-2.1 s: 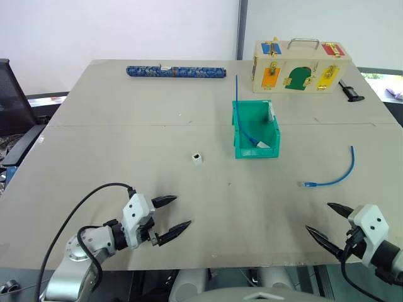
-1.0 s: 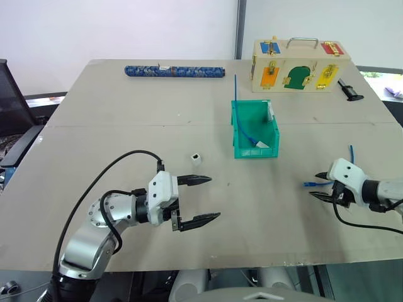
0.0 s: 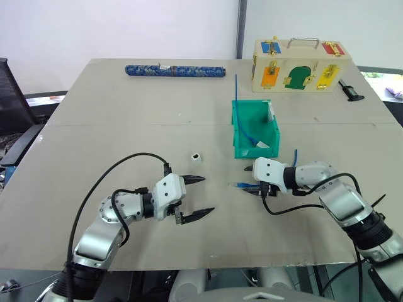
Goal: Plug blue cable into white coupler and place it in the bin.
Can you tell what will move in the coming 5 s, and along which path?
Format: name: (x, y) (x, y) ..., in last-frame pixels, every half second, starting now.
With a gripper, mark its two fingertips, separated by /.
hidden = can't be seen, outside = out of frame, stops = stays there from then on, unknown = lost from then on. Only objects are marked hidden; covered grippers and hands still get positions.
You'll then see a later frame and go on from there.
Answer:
curved blue ethernet cable: (273, 179) (270, 180) (273, 181) (270, 176) (290, 136) (297, 126) (299, 126) (300, 128) (304, 126) (305, 126) (303, 129)
left gripper: (205, 179)/(215, 208) (225, 169)/(233, 198) (235, 171)/(240, 198) (240, 179)/(242, 184) (249, 149)/(251, 155) (253, 139)/(255, 146) (254, 138)/(256, 145) (255, 138)/(257, 145) (248, 136)/(253, 151) (208, 138)/(221, 161) (186, 147)/(200, 165)
right gripper: (244, 169)/(242, 189) (291, 193)/(279, 216) (300, 190)/(283, 211) (298, 197)/(282, 219) (280, 175)/(263, 187) (269, 154)/(258, 163) (263, 141)/(258, 146) (260, 137)/(257, 141) (259, 139)/(256, 142) (257, 142)/(254, 145) (257, 145)/(254, 148)

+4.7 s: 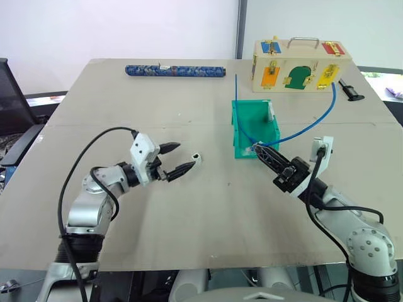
curved blue ethernet cable: (303, 128) (303, 130) (308, 130) (280, 129) (251, 128) (229, 127) (224, 129) (217, 132) (214, 134) (212, 135) (202, 123)
white coupler: (197, 159) (197, 159) (197, 160) (210, 166) (223, 172) (234, 177) (235, 177) (234, 177) (233, 178) (231, 178) (231, 167)
left gripper: (181, 144)/(196, 162) (189, 150)/(202, 167) (198, 159)/(204, 164) (211, 164)/(216, 170) (225, 170)/(229, 177) (236, 174)/(239, 182) (237, 174)/(239, 182) (236, 175)/(239, 182) (235, 175)/(238, 183) (234, 176)/(236, 183) (234, 164)/(237, 171)
right gripper: (256, 144)/(253, 147) (257, 146)/(254, 149) (259, 148)/(256, 151) (250, 154)/(248, 158) (241, 160)/(239, 166) (234, 166)/(233, 172) (235, 167)/(234, 173) (233, 168)/(232, 175) (232, 169)/(230, 176) (230, 169)/(229, 176) (251, 129)/(241, 159)

